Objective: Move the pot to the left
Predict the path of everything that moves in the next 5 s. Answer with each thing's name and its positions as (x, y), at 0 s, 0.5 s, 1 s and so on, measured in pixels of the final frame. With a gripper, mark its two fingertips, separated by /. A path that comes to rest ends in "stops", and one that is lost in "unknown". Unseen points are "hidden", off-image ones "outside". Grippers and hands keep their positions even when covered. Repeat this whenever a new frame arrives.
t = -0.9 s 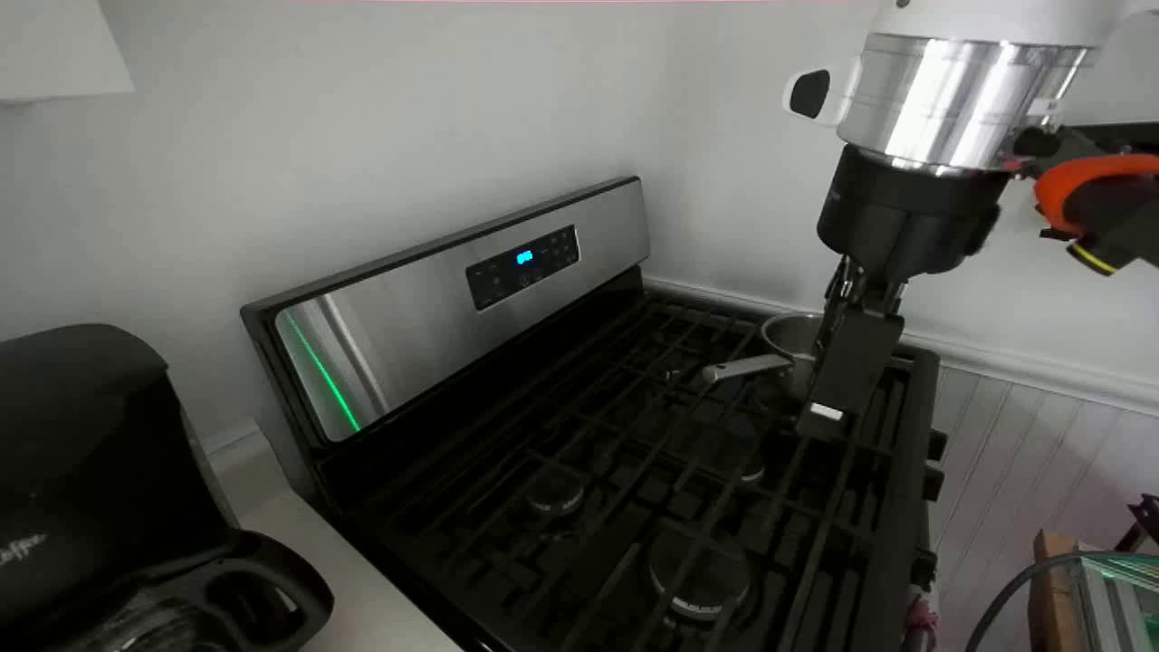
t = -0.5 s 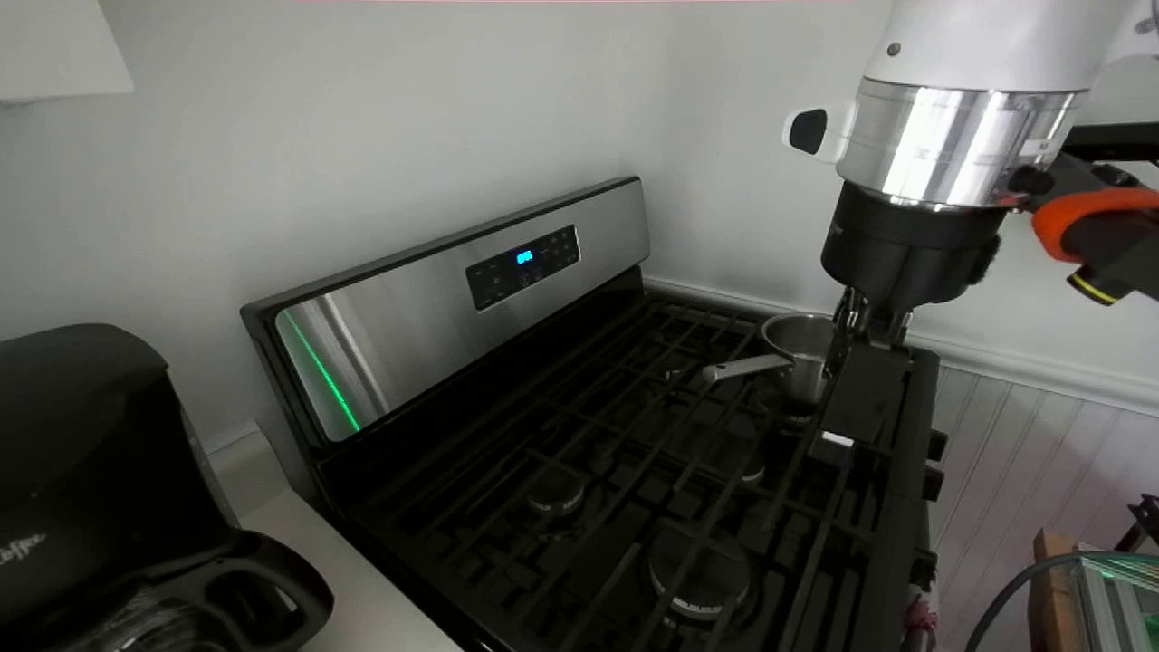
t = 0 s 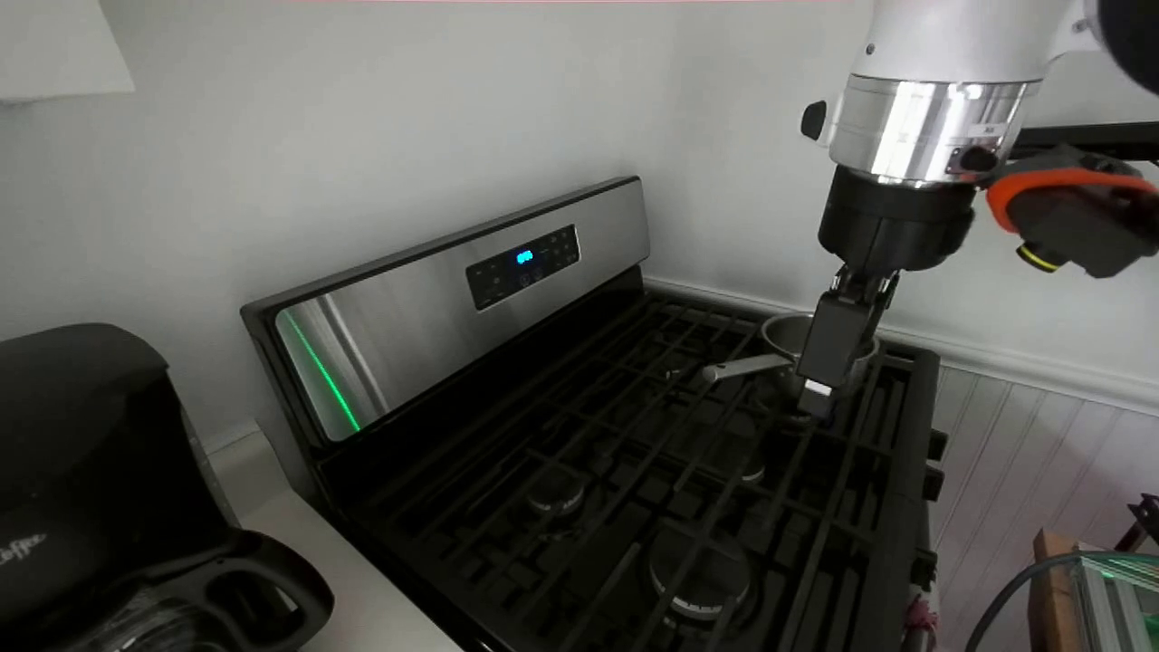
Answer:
steel saucepan: (811, 359) (811, 359) (811, 359) (811, 359) (811, 359) (811, 359) (811, 359) (808, 359) (802, 360) (796, 364) (778, 369)
gripper: (844, 354)/(812, 409) (896, 327)/(839, 355) (900, 338)/(840, 360) (915, 326)/(847, 337) (936, 328)/(863, 329) (928, 347)/(857, 346) (908, 360)/(838, 352) (876, 371)/(836, 364) (860, 369)/(853, 367) (855, 368)/(851, 367) (837, 370)/(832, 370)

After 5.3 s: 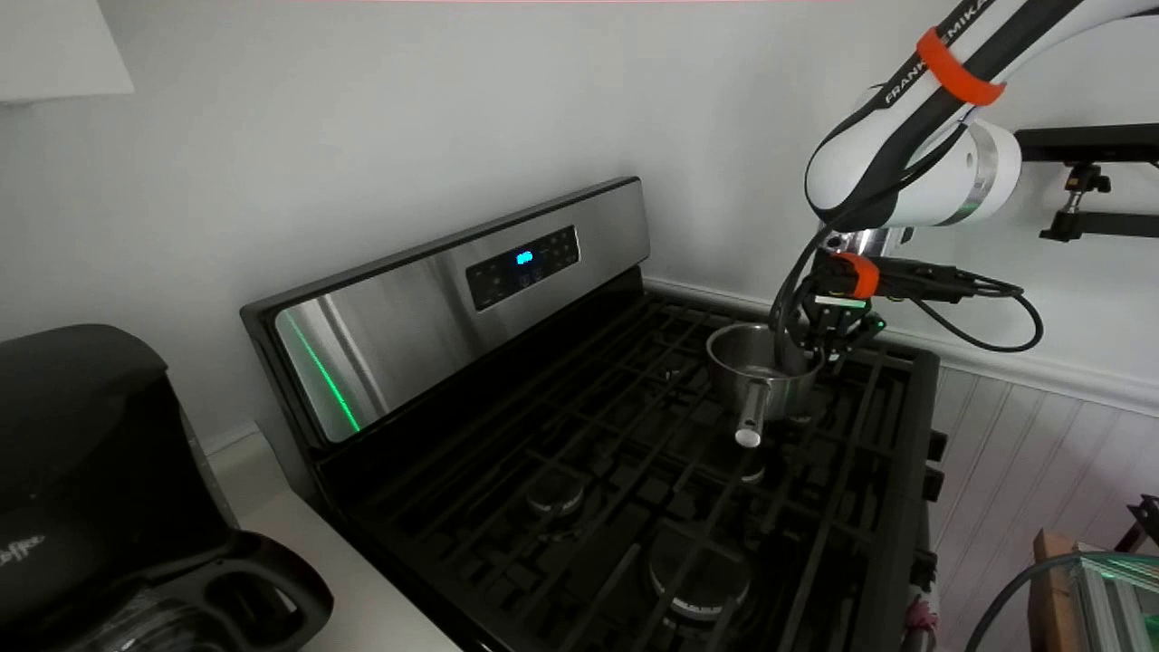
steel saucepan: (762, 373) (744, 389) (735, 388) (737, 390) (733, 393) stops
gripper: (819, 373)/(815, 372) (800, 384)/(796, 384) (797, 386)/(792, 385) (804, 394)/(799, 393) (801, 396)/(796, 395) (795, 406)/(789, 404) (796, 408)/(790, 406) (812, 401)/(768, 388) (834, 374)/(760, 358) (859, 339)/(785, 337) (863, 308)/(793, 312)

